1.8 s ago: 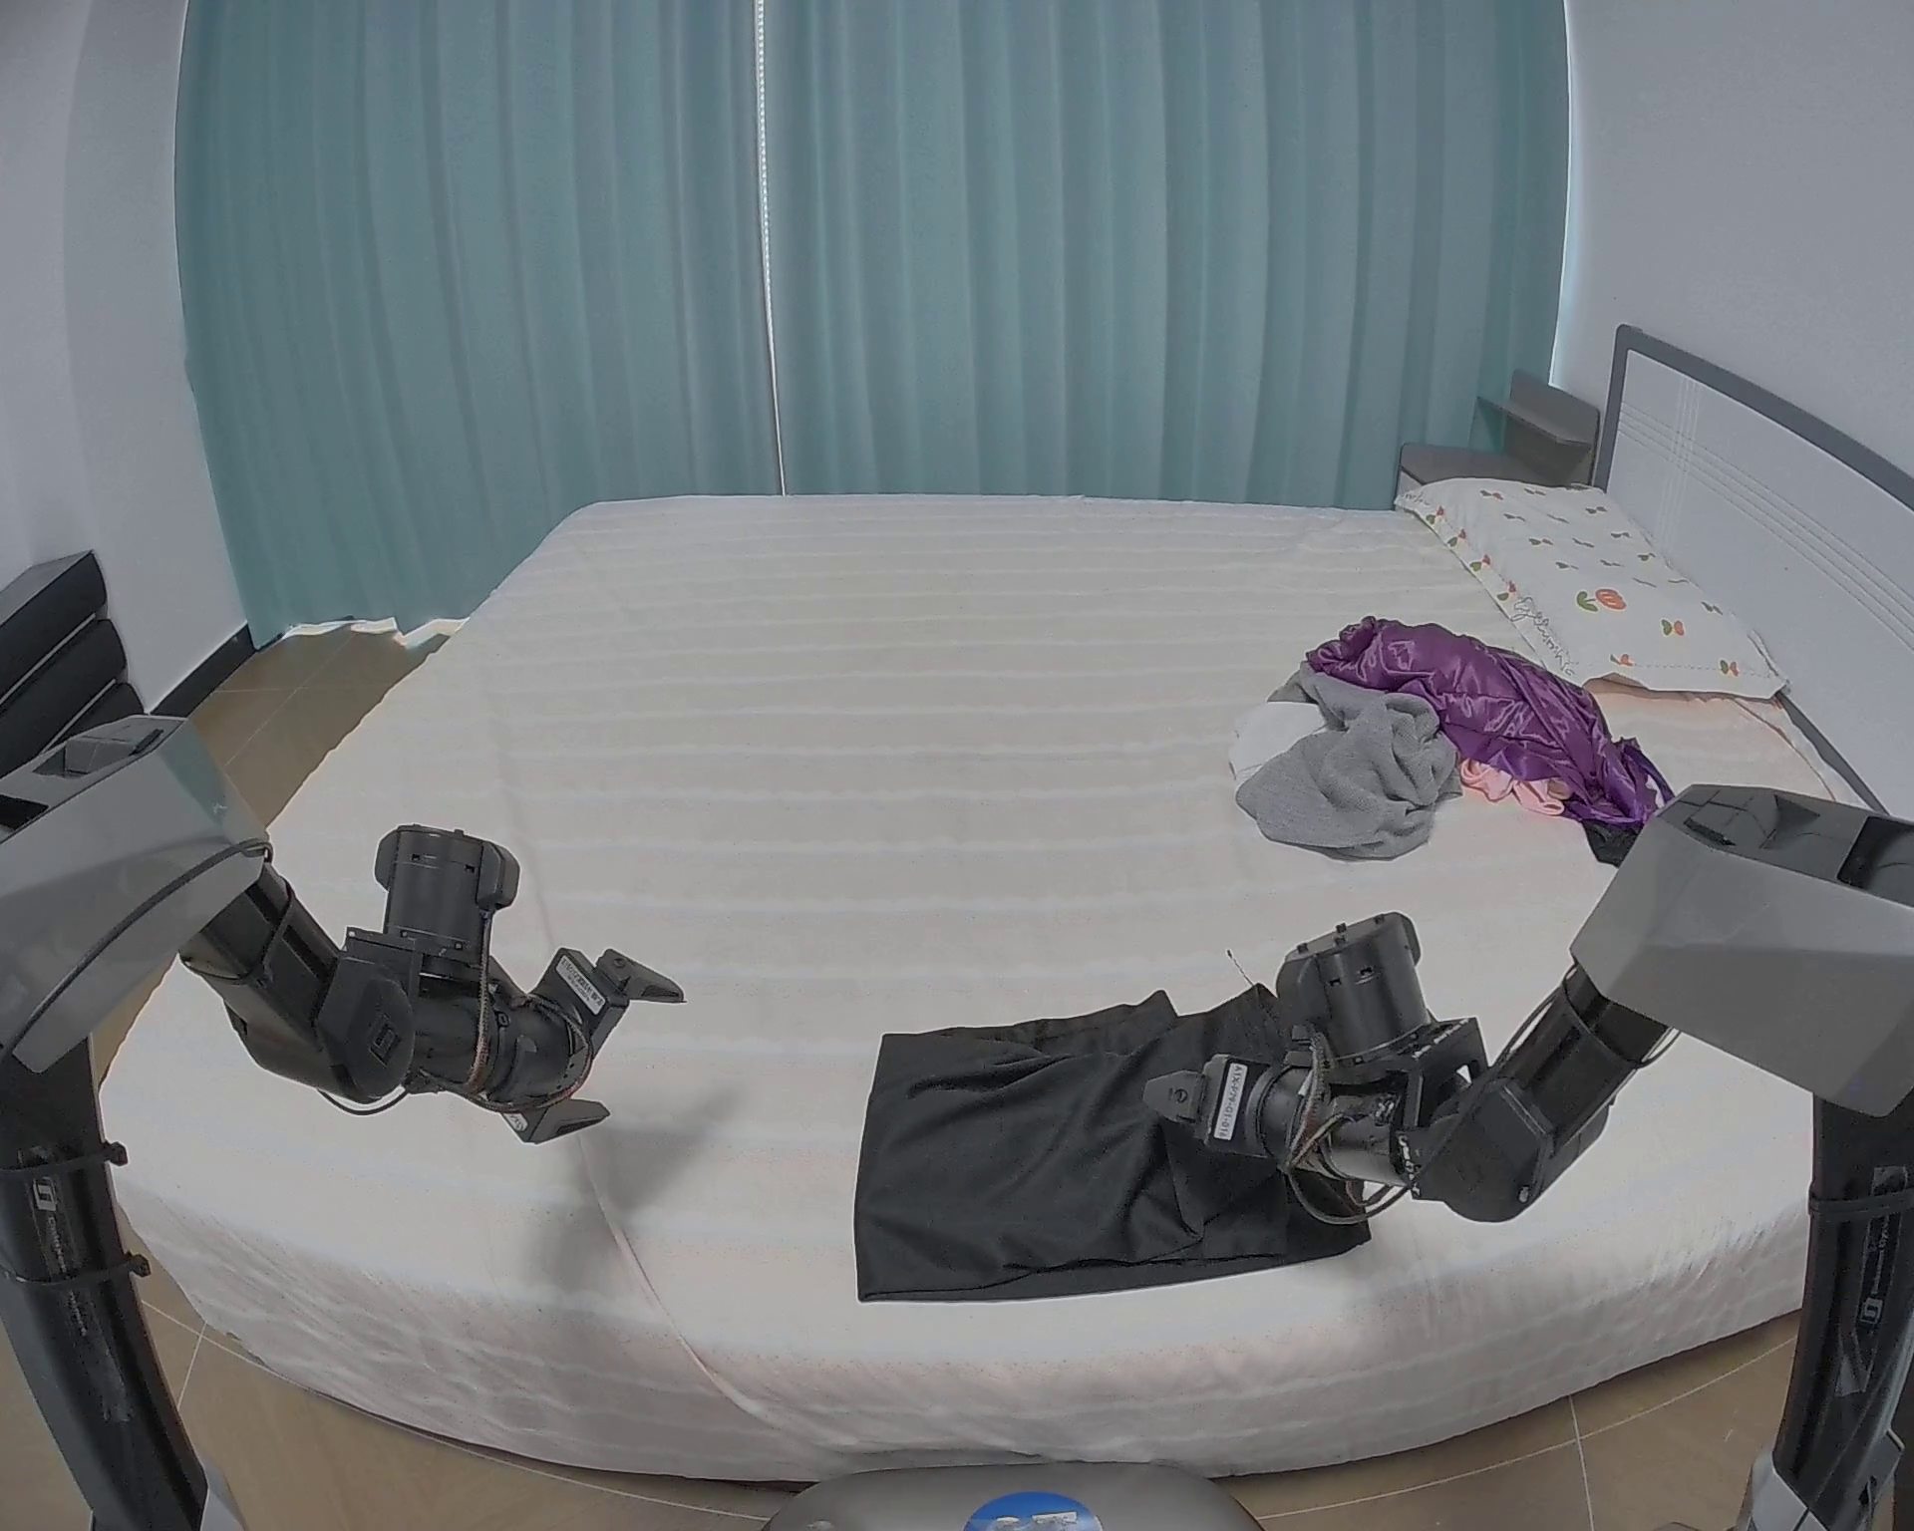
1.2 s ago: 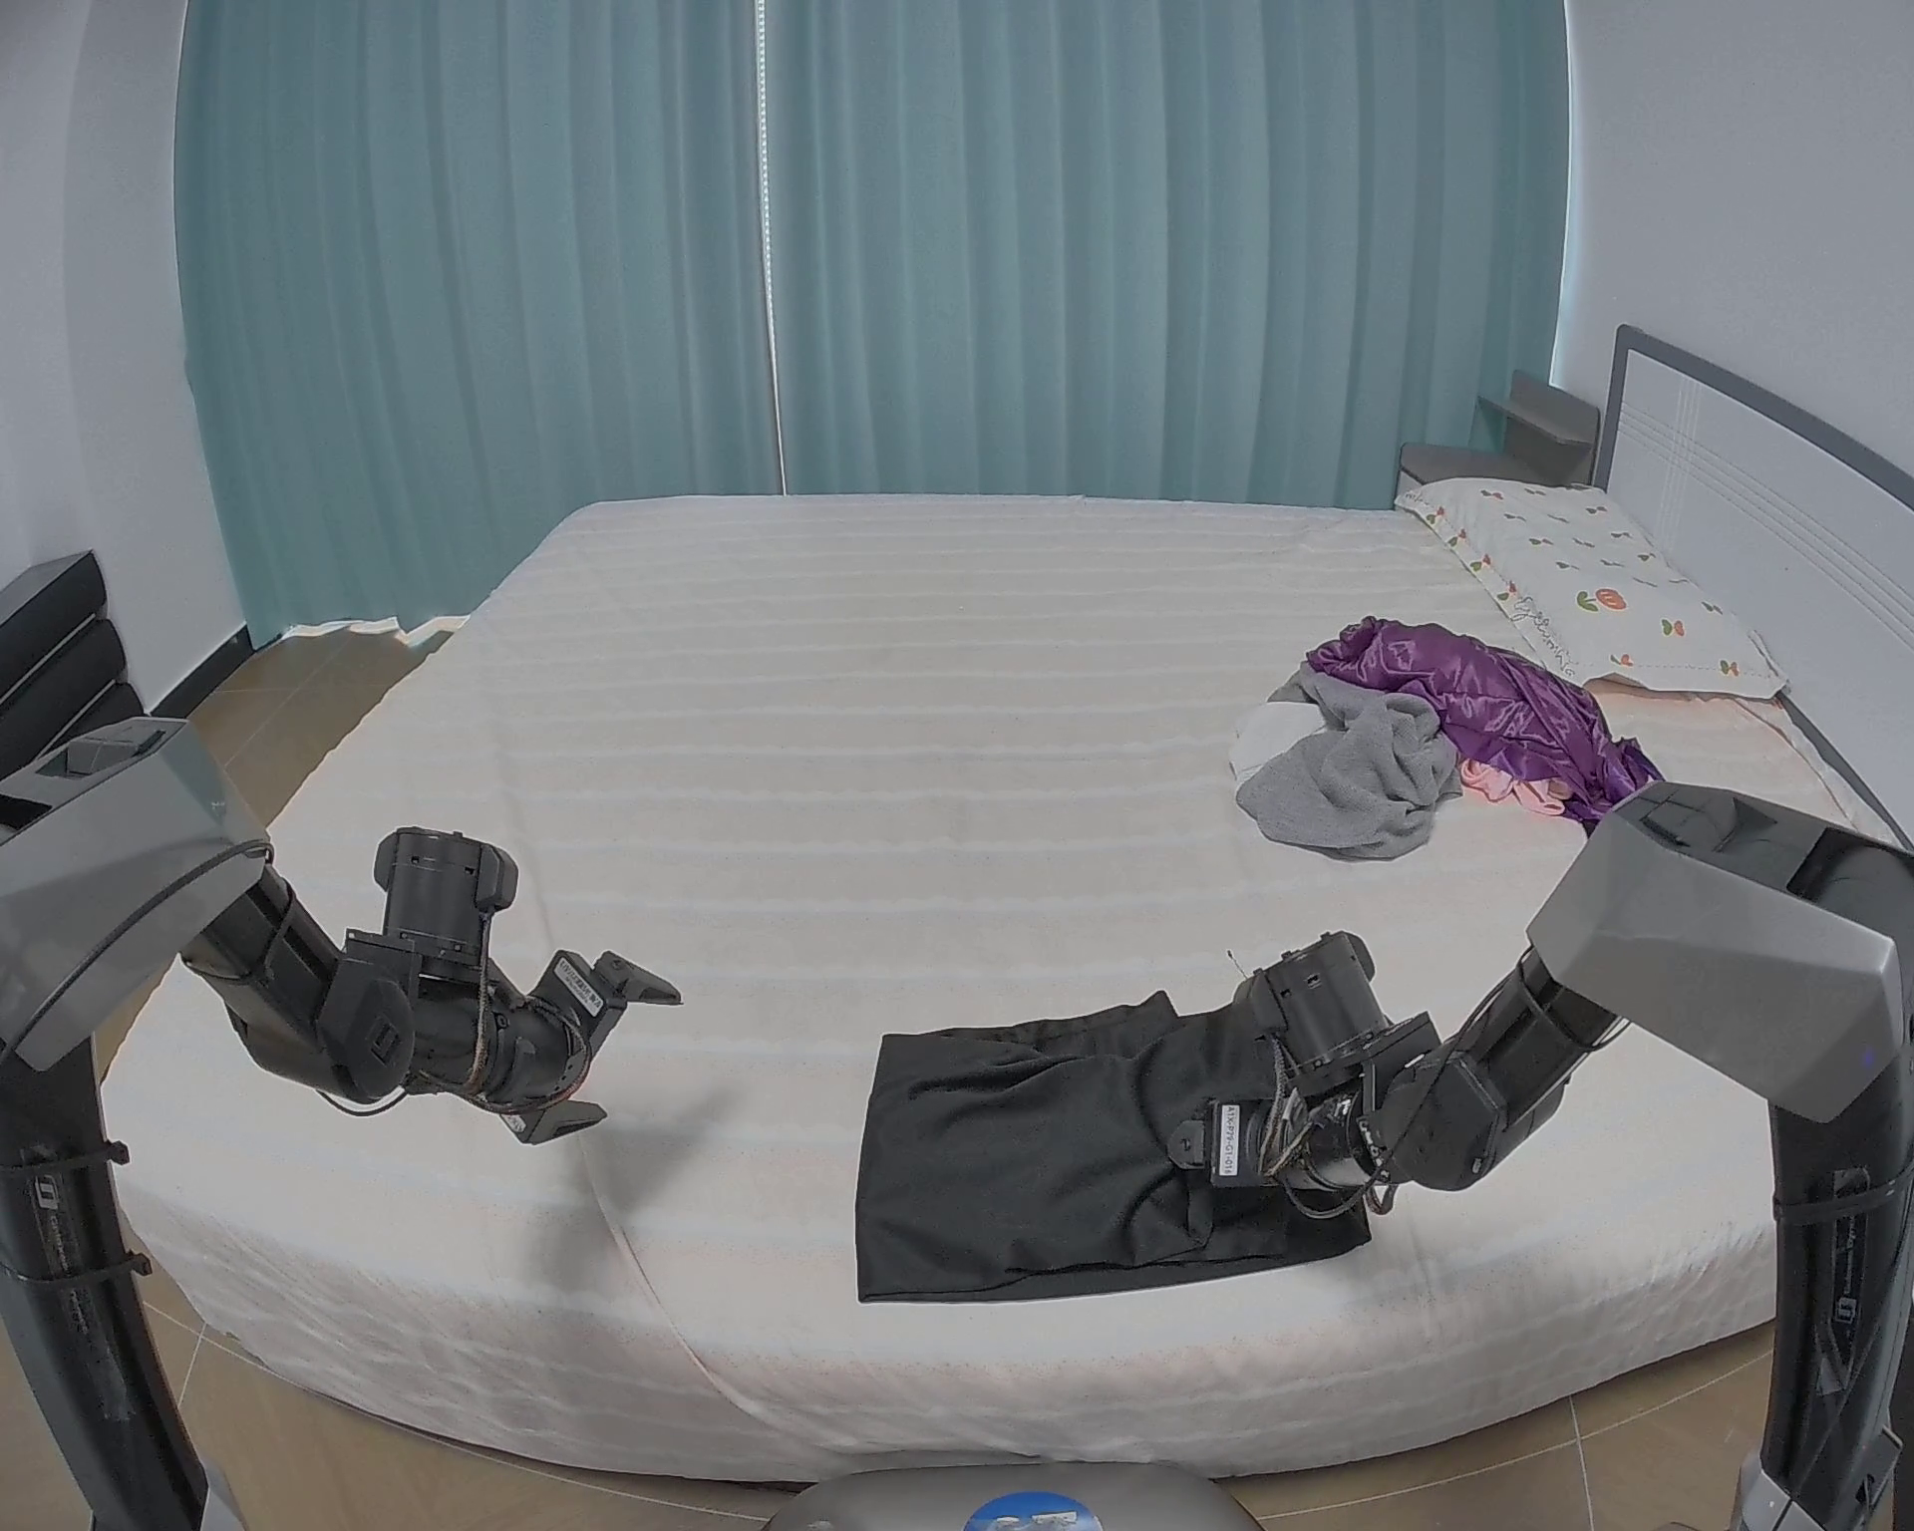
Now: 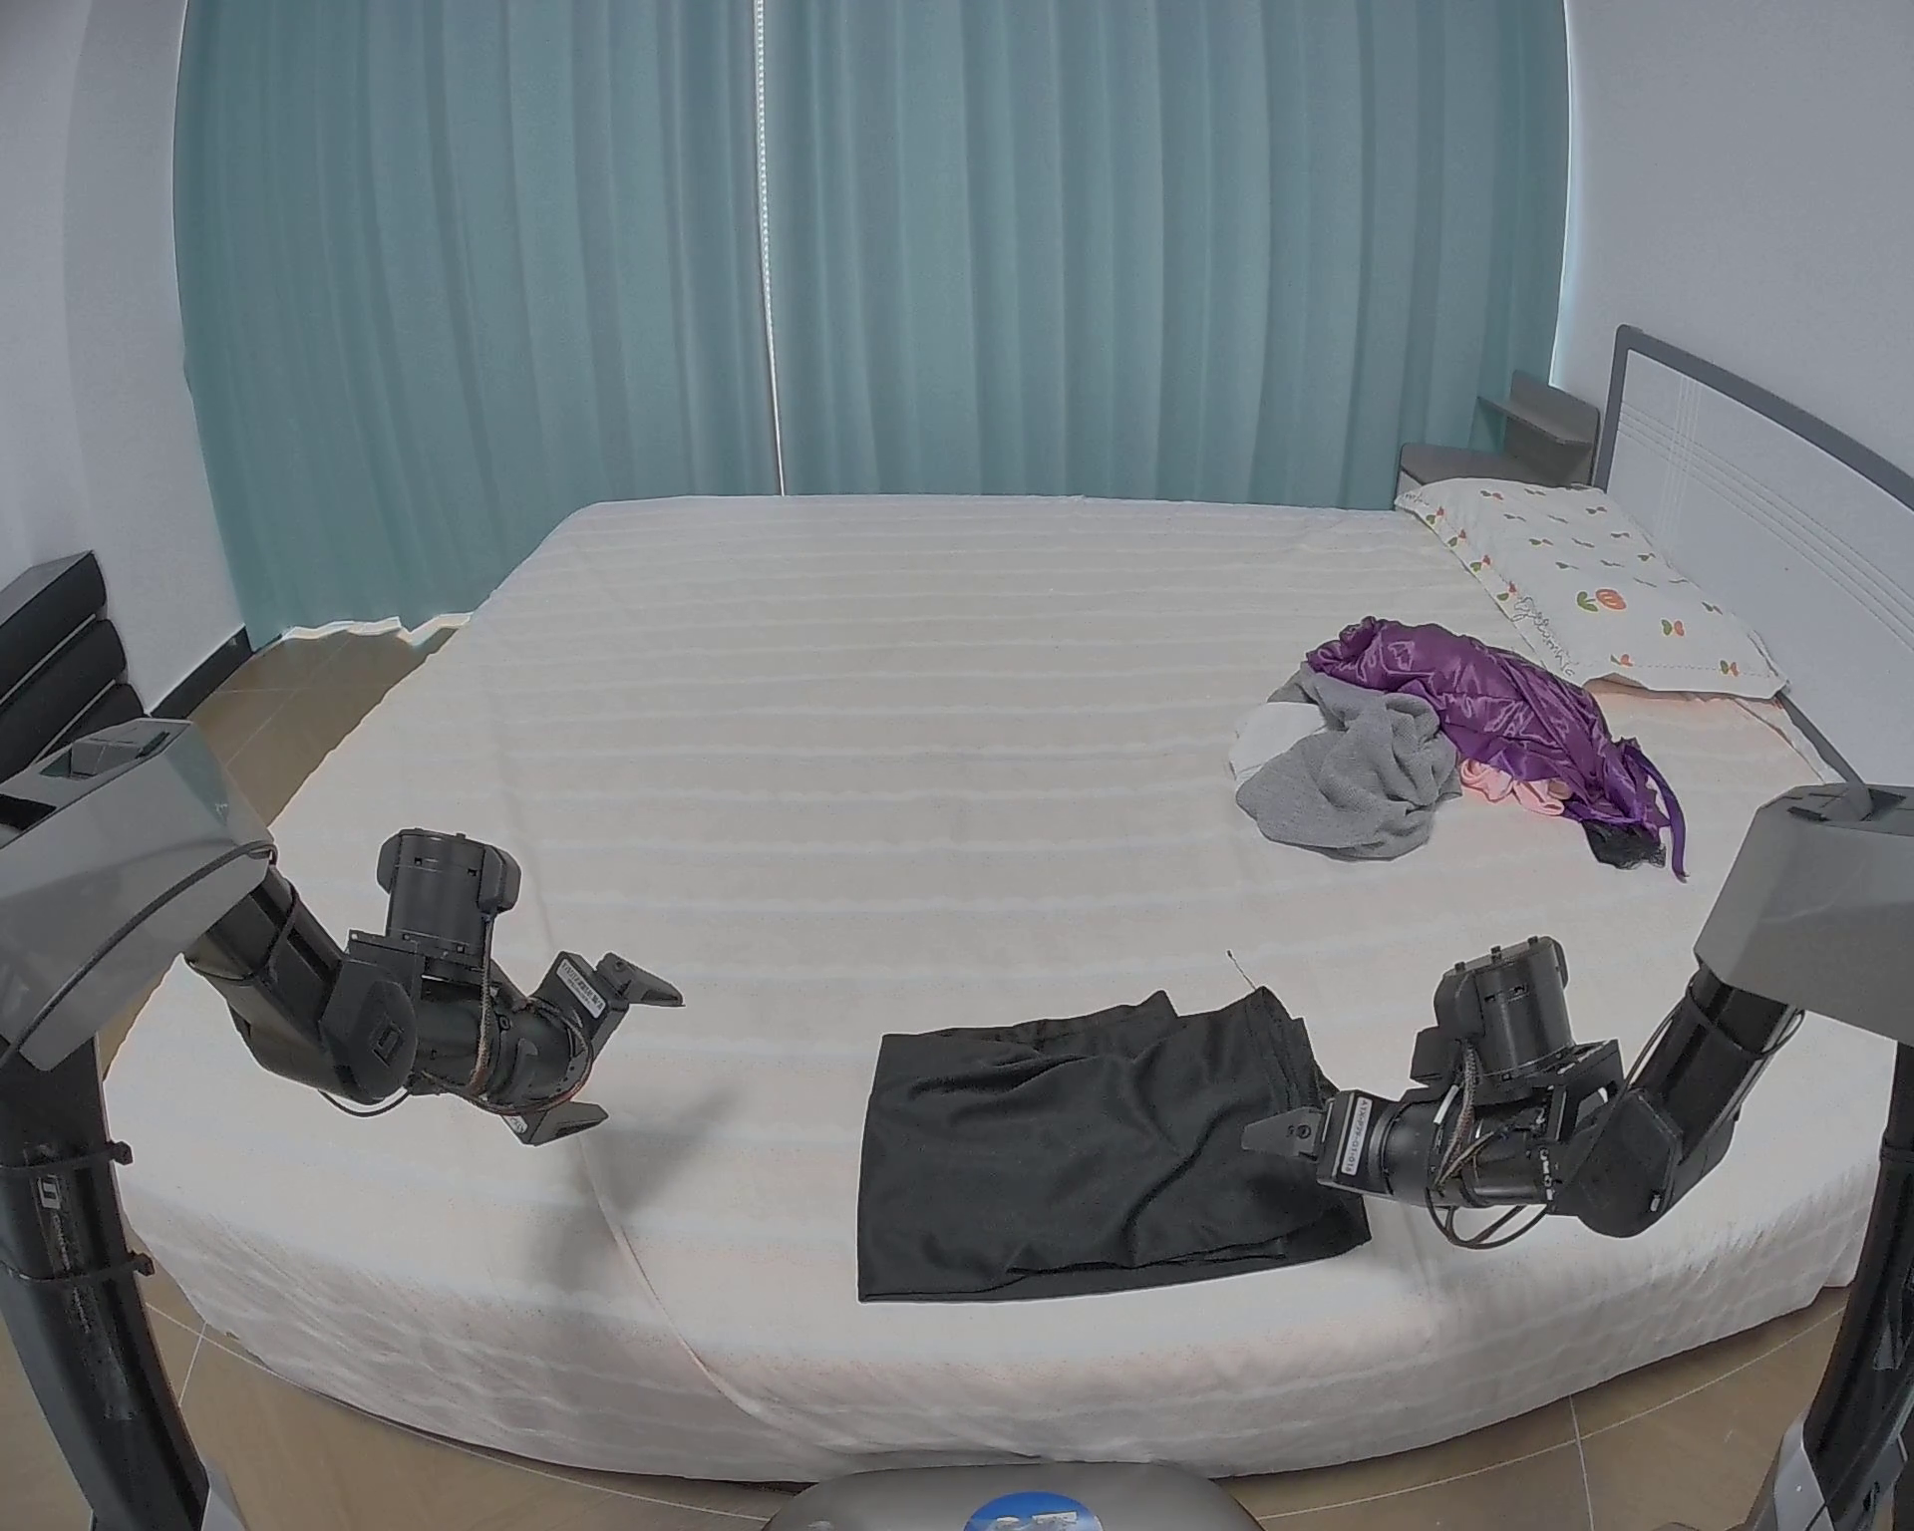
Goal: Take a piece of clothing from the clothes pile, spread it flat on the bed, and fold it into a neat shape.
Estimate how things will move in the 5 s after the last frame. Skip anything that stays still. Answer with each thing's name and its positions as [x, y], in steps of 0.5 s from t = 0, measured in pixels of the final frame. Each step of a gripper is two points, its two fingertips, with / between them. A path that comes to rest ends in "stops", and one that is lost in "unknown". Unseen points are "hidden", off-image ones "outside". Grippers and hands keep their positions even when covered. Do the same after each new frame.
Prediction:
robot's left gripper: [604, 1106]/[676, 997] [604, 1106]/[676, 997] [604, 1107]/[676, 998] [604, 1106]/[676, 997] [603, 1108]/[675, 999] [604, 1108]/[676, 999] [615, 1084]/[691, 977] [733, 1048]/[828, 959] [851, 1056]/[963, 999] [884, 1044]/[937, 1015] [867, 1022]/[873, 1017]
robot's right gripper: [1254, 1138]/[1364, 1168] [1315, 1188]/[1323, 1189] [1355, 1202]/[1366, 1203] [1292, 1102]/[1399, 1129] [1220, 981]/[1315, 1042] [1246, 988]/[1272, 1004] [1301, 985]/[1306, 989] stops

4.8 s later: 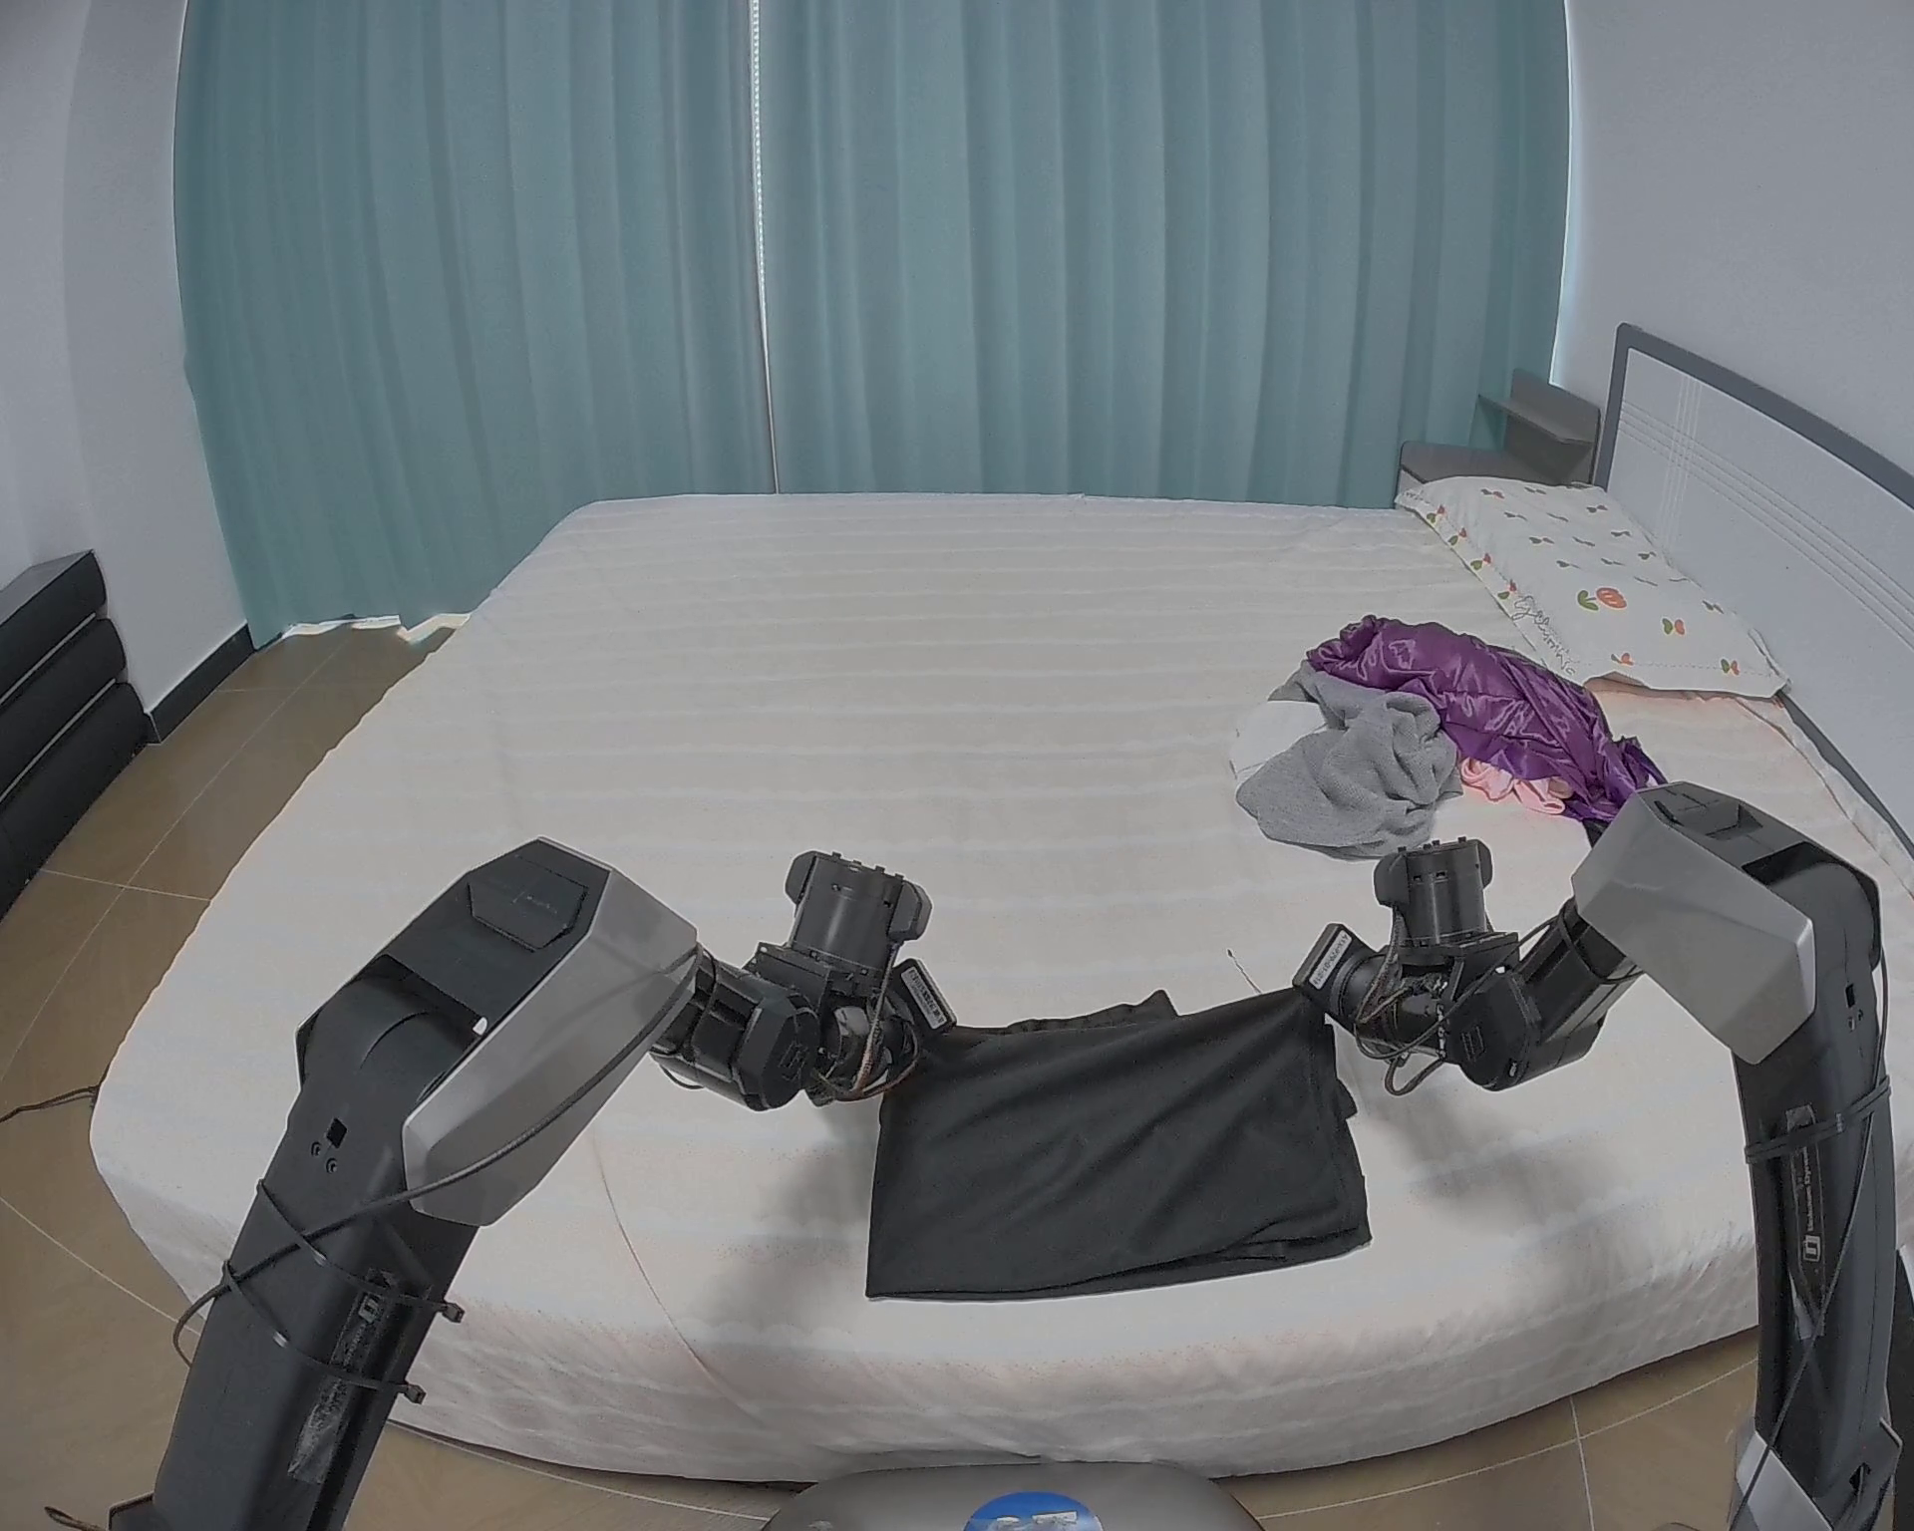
robot's left gripper: [893, 1026]/[900, 1022] [850, 1018]/[856, 1014] [802, 1049]/[902, 976] [750, 1082]/[837, 986] [694, 1089]/[768, 974] [655, 1061]/[722, 941] [653, 1060]/[720, 941] [654, 1061]/[721, 942] [656, 1068]/[724, 950] [659, 1079]/[728, 963] [663, 1087]/[734, 972]
robot's right gripper: [1313, 987]/[1317, 991] [1303, 977]/[1308, 980] [1260, 949]/[1340, 1014] [1266, 1053]/[1352, 1118] [1258, 1134]/[1346, 1190] [1327, 1202]/[1332, 1204] [1343, 1220]/[1348, 1221] [1314, 1210]/[1384, 1229] [1294, 1003]/[1381, 1059] [1271, 972]/[1325, 1022] [1311, 988]/[1314, 992]

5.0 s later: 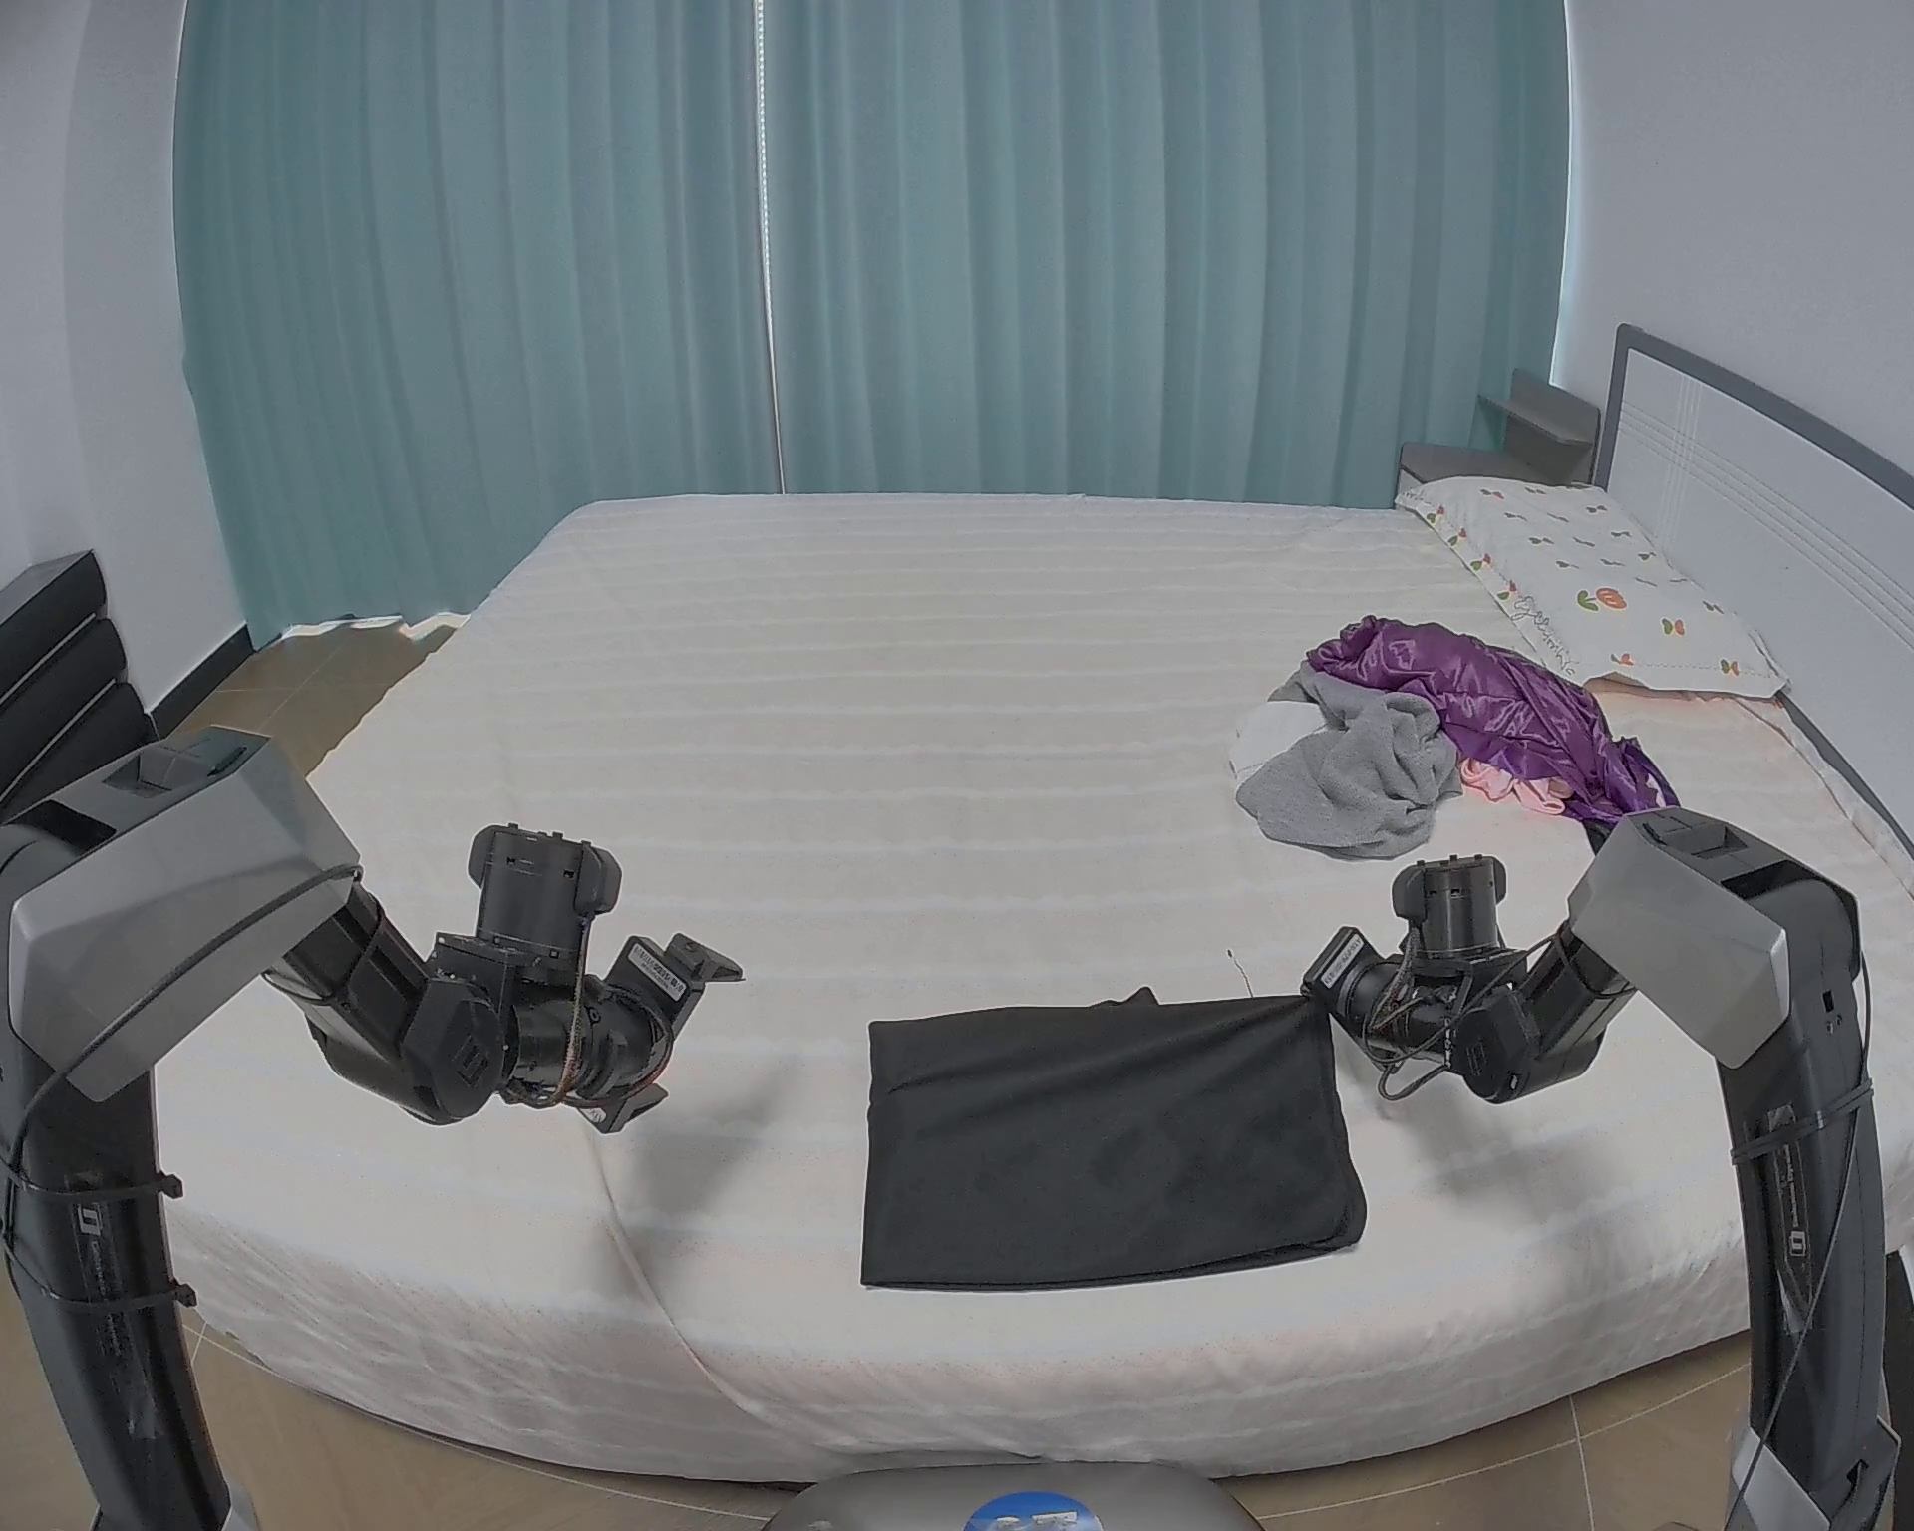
black shorts: [1110, 1142] [1110, 1142] [1102, 1142] [1046, 1150] [1030, 1189] [1029, 1217] [1029, 1217] [1027, 1217] [1024, 1219] [1010, 1222] [989, 1224]
robot's left gripper: [663, 1087]/[734, 972] [665, 1088]/[736, 974] [676, 1089]/[748, 975] [683, 1095]/[756, 980] [694, 1105]/[784, 1006] [732, 1177]/[850, 1121] [748, 1205]/[876, 1167] [808, 1195]/[815, 1192] [796, 1193]/[804, 1190] [790, 1183]/[797, 1180] [771, 1188]/[778, 1184]
robot's right gripper: [1311, 988]/[1314, 992] [1297, 941]/[1343, 997] [1344, 963]/[1393, 1058] [1355, 972]/[1400, 1067] [1350, 991]/[1398, 1084] stops

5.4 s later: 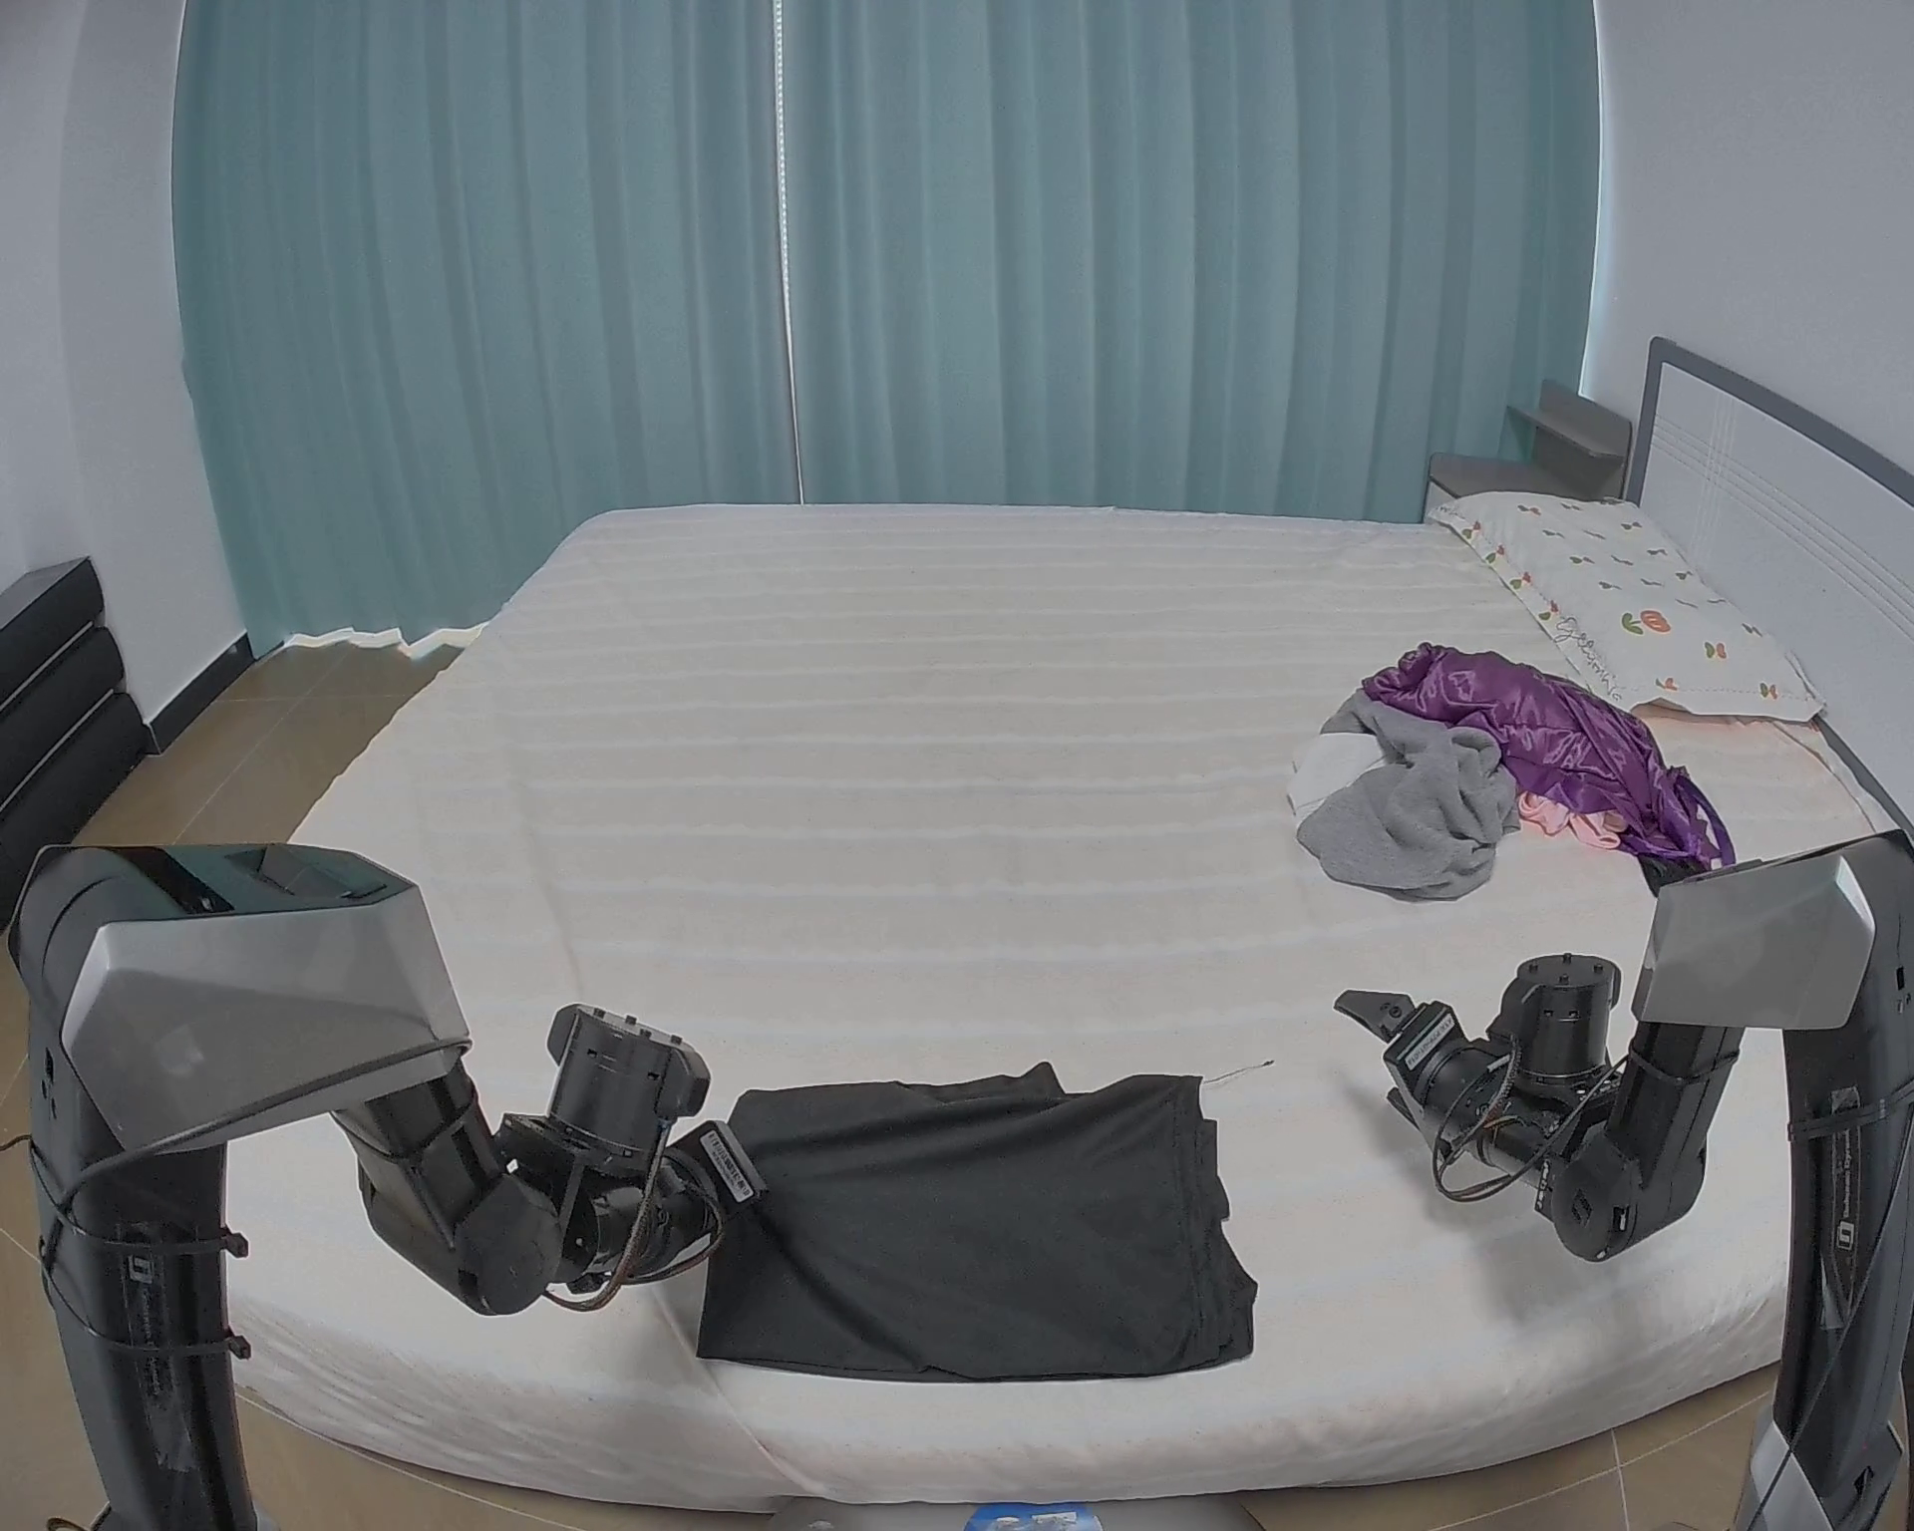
robot's left gripper: [721, 1187]/[728, 1183] [702, 1190]/[709, 1186] [704, 1206]/[712, 1202] [651, 1235]/[764, 1161] [603, 1153]/[707, 1063] [454, 954]/[557, 837] [168, 845]/[270, 733] outside outside outside/[109, 1250] [94, 1261]/[222, 1347]
robot's right gripper: [1345, 1004]/[1394, 1094] [1345, 1004]/[1395, 1094] [1345, 1004]/[1394, 1094] [1345, 1004]/[1395, 1094] [1385, 967]/[1432, 1062] [1577, 841]/[1625, 941] [1755, 955]/[1809, 990] [1831, 1229]/outside [1893, 1229]/outside [1784, 1306]/[1909, 1188] [1789, 1296]/[1894, 1228]

